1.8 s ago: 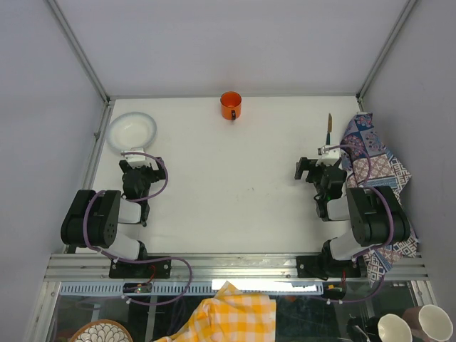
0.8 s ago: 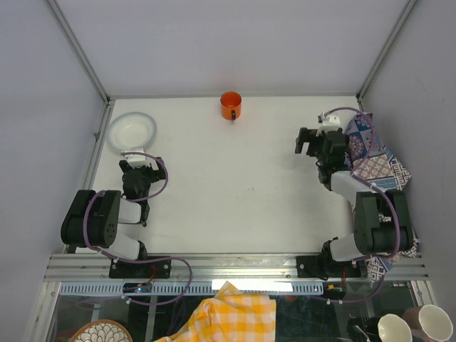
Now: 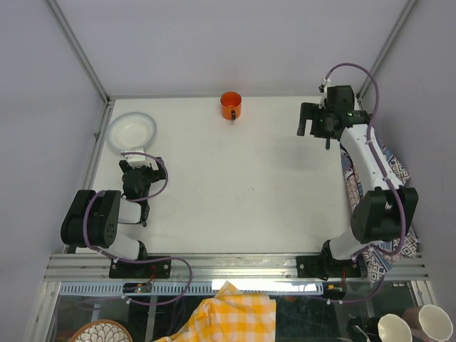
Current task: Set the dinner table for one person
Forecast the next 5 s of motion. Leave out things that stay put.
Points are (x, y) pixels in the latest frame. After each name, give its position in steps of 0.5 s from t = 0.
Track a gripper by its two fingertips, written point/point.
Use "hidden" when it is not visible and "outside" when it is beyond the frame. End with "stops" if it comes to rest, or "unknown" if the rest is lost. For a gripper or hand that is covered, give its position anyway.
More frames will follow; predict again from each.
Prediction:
patterned patchwork placemat: (378, 196) (378, 196) (378, 196) (378, 196) (378, 196) (378, 196) (378, 196) (378, 196) (375, 194) (361, 177) (337, 141)
robot's left gripper: (138, 163)/(162, 160) (138, 163)/(162, 160) (138, 163)/(162, 160) (138, 163)/(162, 160) (138, 163)/(162, 160) (138, 163)/(162, 160) (138, 163)/(162, 160) (138, 163)/(162, 160) (138, 163)/(162, 160) (138, 153)/(162, 151) (141, 126)/(162, 118)
robot's right gripper: (299, 133)/(324, 135) (346, 141)/(369, 152) (363, 143)/(385, 156) (375, 108)/(397, 123) (360, 121)/(379, 131) (359, 123)/(377, 132) (356, 121)/(376, 127) (361, 127)/(382, 132) (349, 128)/(367, 134) (342, 132)/(342, 132) (364, 120)/(364, 120)

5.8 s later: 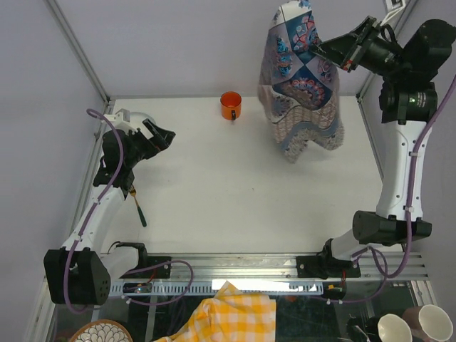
patterned patchwork placemat: (299, 85) (283, 139) (282, 184) (288, 190) (294, 192) stops
robot's left gripper: (155, 142)/(173, 132) (157, 145)/(173, 134) (159, 147)/(175, 135) (161, 147)/(177, 136) (177, 154)/(189, 142) (206, 171)/(205, 156) (221, 180)/(216, 164) (230, 160)/(219, 145) (227, 166)/(231, 150) (212, 233)/(228, 217) (211, 241)/(229, 228)
robot's right gripper: (311, 47)/(311, 47) (303, 56)/(303, 56) (281, 100)/(281, 100) (296, 99)/(323, 106) (284, 156)/(309, 158) (284, 152)/(310, 154) (281, 152)/(307, 154) stops

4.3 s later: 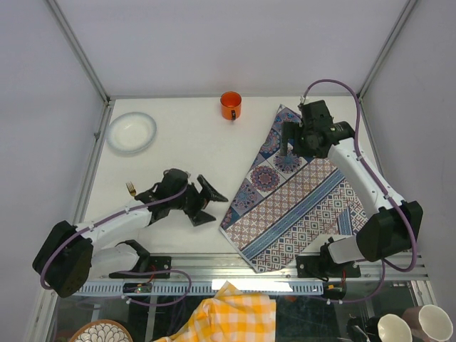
patterned patchwork placemat: (294, 192) (294, 192) (294, 192) (294, 192) (296, 188) (282, 180) (271, 177) (266, 178) (264, 178) stops
robot's left gripper: (215, 217)/(227, 199) (213, 239)/(229, 224) (215, 236)/(232, 224) (223, 231)/(235, 220) (232, 217)/(232, 216) (236, 161)/(237, 161) (229, 141)/(230, 141) (231, 135)/(232, 135) (229, 131)/(230, 130) (225, 134)/(226, 133) (224, 134)/(225, 134)
robot's right gripper: (282, 153)/(307, 155) (282, 154)/(307, 156) (282, 156)/(308, 157) (283, 156)/(309, 157) (285, 156)/(310, 157) (282, 157)/(308, 159) (284, 166)/(309, 167) (284, 174)/(308, 174) (286, 182)/(311, 186) (297, 183)/(317, 194) (292, 189)/(308, 201)

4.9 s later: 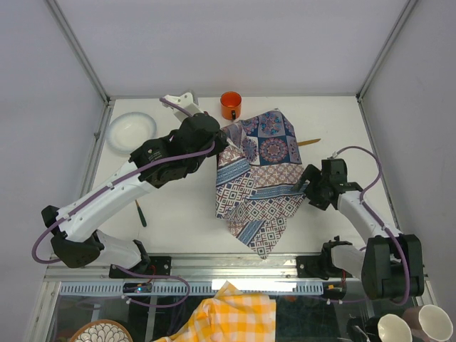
patterned patchwork placemat: (261, 178) (260, 178) (259, 178) (259, 174) (259, 161) (255, 136) (271, 120) (320, 118) (310, 118) (303, 119) (299, 120)
robot's left gripper: (224, 134)/(225, 134) (223, 134)/(224, 133) (222, 134)/(223, 133) (220, 133)/(221, 133) (213, 130)/(214, 129) (157, 113)/(157, 112) (137, 123)/(145, 108) (131, 126)/(139, 109) (182, 137)/(206, 124) (205, 144)/(230, 151) (204, 119)/(221, 130)
robot's right gripper: (292, 189)/(309, 201) (292, 191)/(302, 198) (297, 182)/(297, 182) (307, 109)/(307, 109) (312, 76)/(312, 76) (349, 22)/(349, 22) (350, 12)/(350, 12) (343, 16)/(343, 16) (333, 15)/(333, 15) (328, 13)/(328, 13) (327, 15)/(327, 15)

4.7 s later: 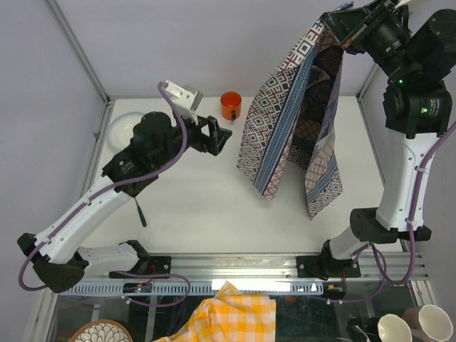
patterned patchwork placemat: (299, 120) (299, 120) (298, 120) (298, 120) (299, 120) (300, 119) (299, 118) (283, 99) (250, 112) (250, 105) (252, 102)
robot's left gripper: (208, 120)/(231, 131) (214, 126)/(224, 139) (227, 135)/(229, 144) (234, 139)/(235, 149) (247, 151)/(247, 163) (251, 145)/(254, 156) (260, 170)/(260, 170) (210, 99)/(211, 99) (144, 75)/(145, 75) (137, 62)/(138, 61) (123, 29)/(125, 28)
robot's right gripper: (325, 15)/(325, 15) (328, 16)/(328, 16) (330, 14)/(330, 14) (329, 14)/(329, 14) (330, 14)/(330, 14) (332, 12)/(332, 12) (335, 11)/(335, 11) (342, 8)/(342, 8) (340, 21)/(340, 21) (354, 10)/(354, 10) outside

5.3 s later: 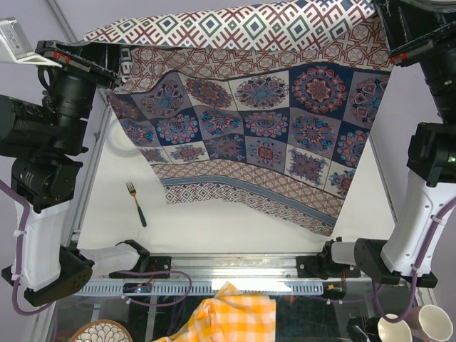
patterned patchwork placemat: (251, 107) (242, 114) (232, 114) (226, 136) (237, 151) (253, 141) (235, 126) (233, 171) (228, 182) stops
gold fork with green handle: (137, 204) (137, 204) (137, 204) (137, 204) hidden (137, 204) (137, 204) (136, 204) (129, 204) stops
robot's left gripper: (116, 26)/(118, 25) (139, 45)/(140, 45) (129, 48)/(130, 48) (81, 81)/(81, 81) (139, 29)/(140, 28) (187, 56)/(188, 56) (167, 82)/(170, 81) (163, 102)/(168, 100) (175, 118)/(180, 116) (169, 123)/(175, 121) (168, 127)/(175, 125)
robot's right gripper: outside (350, 18)/(350, 18) (352, 20)/(352, 20) (374, 55)/(374, 55) (353, 15)/(353, 15) (336, 33)/(336, 33) (329, 61)/(339, 67) (331, 65)/(345, 72) (309, 104)/(322, 113) (301, 137)/(312, 143) (299, 143)/(309, 149)

